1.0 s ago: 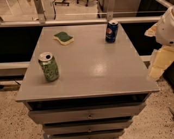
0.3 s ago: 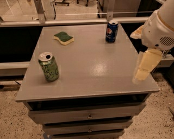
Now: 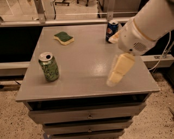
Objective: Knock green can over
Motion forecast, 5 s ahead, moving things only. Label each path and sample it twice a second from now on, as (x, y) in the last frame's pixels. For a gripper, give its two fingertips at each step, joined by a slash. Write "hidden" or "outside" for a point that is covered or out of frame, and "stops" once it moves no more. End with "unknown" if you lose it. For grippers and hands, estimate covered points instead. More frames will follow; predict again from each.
green soda can: (49, 67) (49, 67) (49, 67) (49, 67) (49, 67) (49, 67) (49, 67) (51, 65) (58, 60) (67, 53) (76, 50)
robot gripper: (110, 84)/(109, 40) (66, 84)/(75, 41) (53, 84)/(66, 40) (50, 86)/(64, 43) (41, 86)/(58, 47) (37, 84)/(55, 49) (35, 80)/(51, 52) (37, 74)/(51, 54) (46, 67)/(58, 50) (56, 61)/(68, 44) (66, 59)/(74, 43)

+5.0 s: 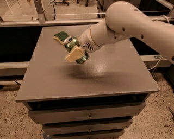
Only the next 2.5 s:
green soda can: (76, 50) (79, 54) (76, 56) (70, 57) (61, 54) (62, 56)
robot gripper: (66, 59)/(74, 43) (71, 64)/(78, 47) (71, 68)/(79, 48) (69, 70)/(78, 47) (69, 72)/(78, 45) (75, 71)/(83, 42)

